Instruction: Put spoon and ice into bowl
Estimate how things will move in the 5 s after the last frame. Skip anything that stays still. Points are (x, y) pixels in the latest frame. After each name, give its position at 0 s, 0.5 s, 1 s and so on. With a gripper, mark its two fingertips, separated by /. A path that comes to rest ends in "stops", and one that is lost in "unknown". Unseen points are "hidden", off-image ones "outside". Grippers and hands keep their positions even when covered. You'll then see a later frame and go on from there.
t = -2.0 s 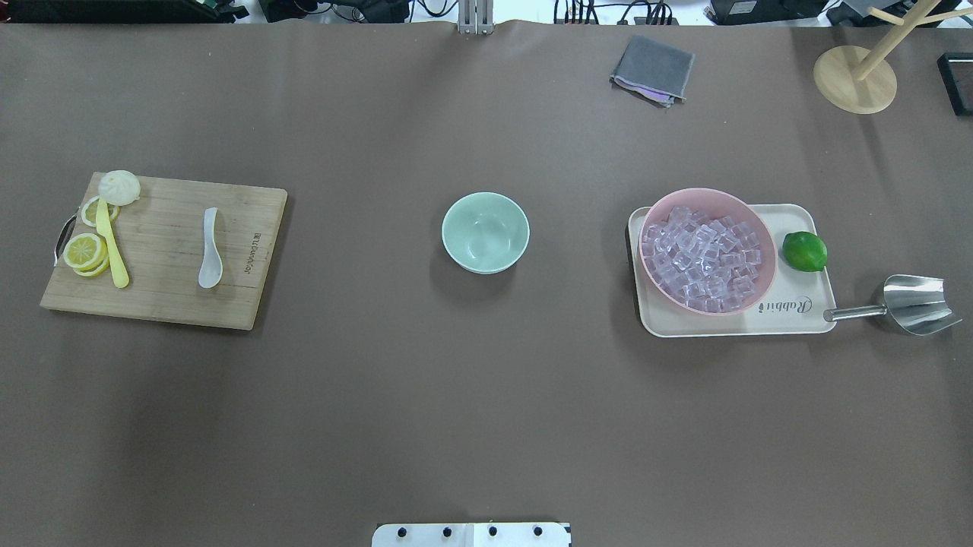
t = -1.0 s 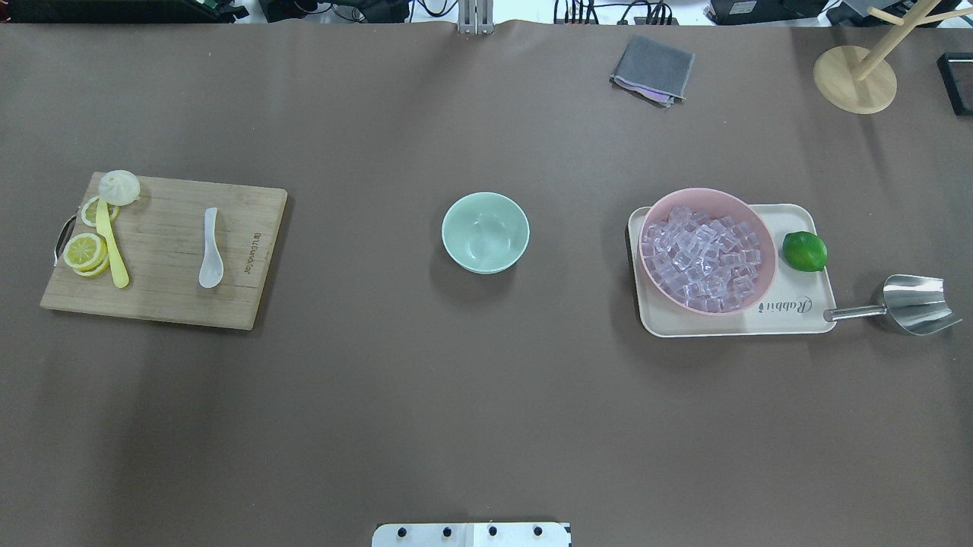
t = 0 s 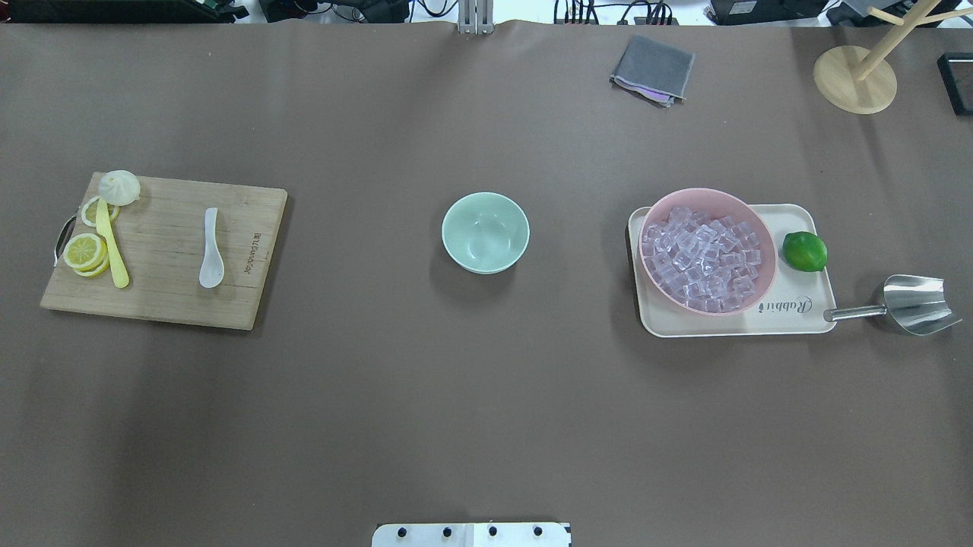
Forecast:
white ceramic spoon: (211, 252) (211, 252) (211, 252) (211, 252) (211, 252) (211, 252) (213, 252) (247, 244) (355, 235) (451, 235) (479, 218)
robot's left gripper: outside outside outside (40, 218)/(85, 223) (143, 223)/(184, 220) (189, 236)/(225, 231) (205, 242)/(226, 240) (244, 231)/(248, 231) (362, 221)/(366, 220) (461, 218)/(465, 217) (502, 190)/(506, 189)
robot's right gripper: outside outside outside outside (912, 196)/(957, 190) (858, 196)/(906, 191) (847, 200)/(895, 195) (827, 197)/(876, 194) (775, 211)/(826, 209) (710, 235)/(763, 234) (692, 242)/(744, 242)

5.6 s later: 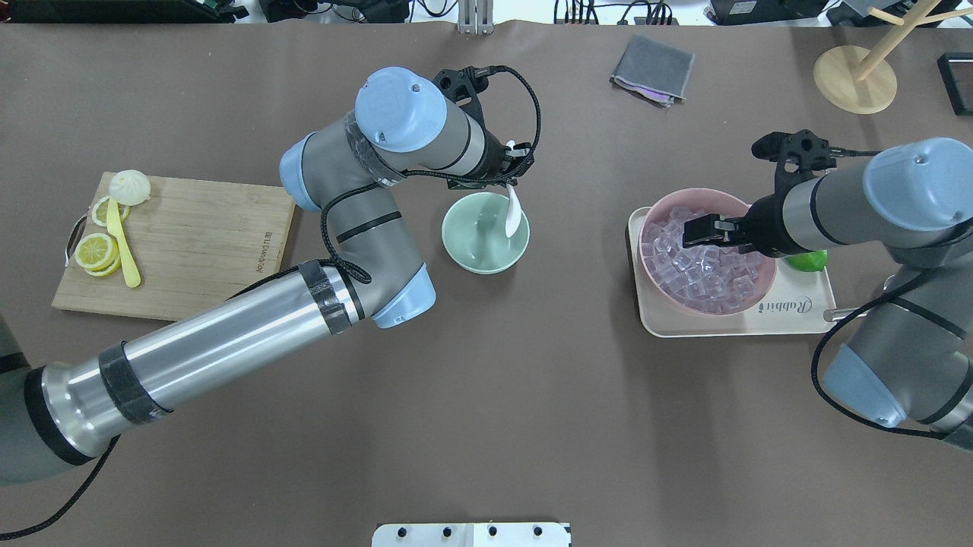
white ceramic spoon: (512, 198) (485, 226) stops
clear ice cube: (689, 243) (689, 243) (689, 243) (689, 244) (693, 243) (673, 233) (578, 223) (505, 225) (494, 254) stops
robot's left gripper: (509, 181)/(513, 180) (492, 184)/(534, 171) (485, 183)/(536, 167) (483, 182)/(535, 166) (483, 180)/(534, 164) (462, 152)/(515, 134) (296, 128)/(344, 113) (260, 131)/(307, 117) (229, 127)/(276, 112) (65, 118)/(116, 114) outside
robot's right gripper: (681, 242)/(732, 248) (680, 241)/(724, 248) (678, 237)/(717, 243) (677, 235)/(711, 242) (683, 238)/(701, 241) (683, 216)/(701, 221) (584, 196)/(603, 201) (497, 204)/(516, 211) (500, 195)/(554, 213) (681, 156)/(739, 166) (954, 197)/outside

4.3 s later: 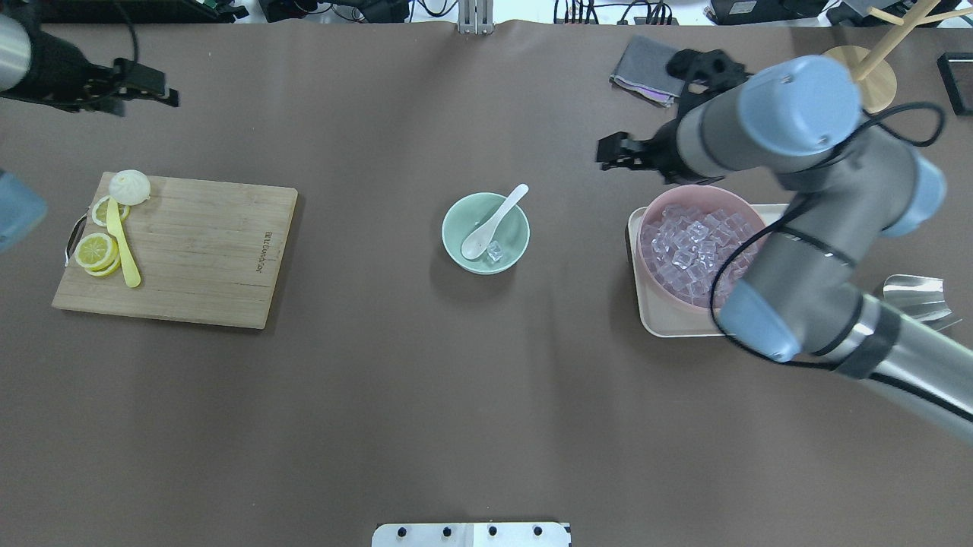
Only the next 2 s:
robot's left gripper: (126, 111)/(176, 103) outside/(6, 166) outside outside outside
robot's right gripper: (605, 165)/(661, 178) (872, 174)/(932, 173) outside outside outside

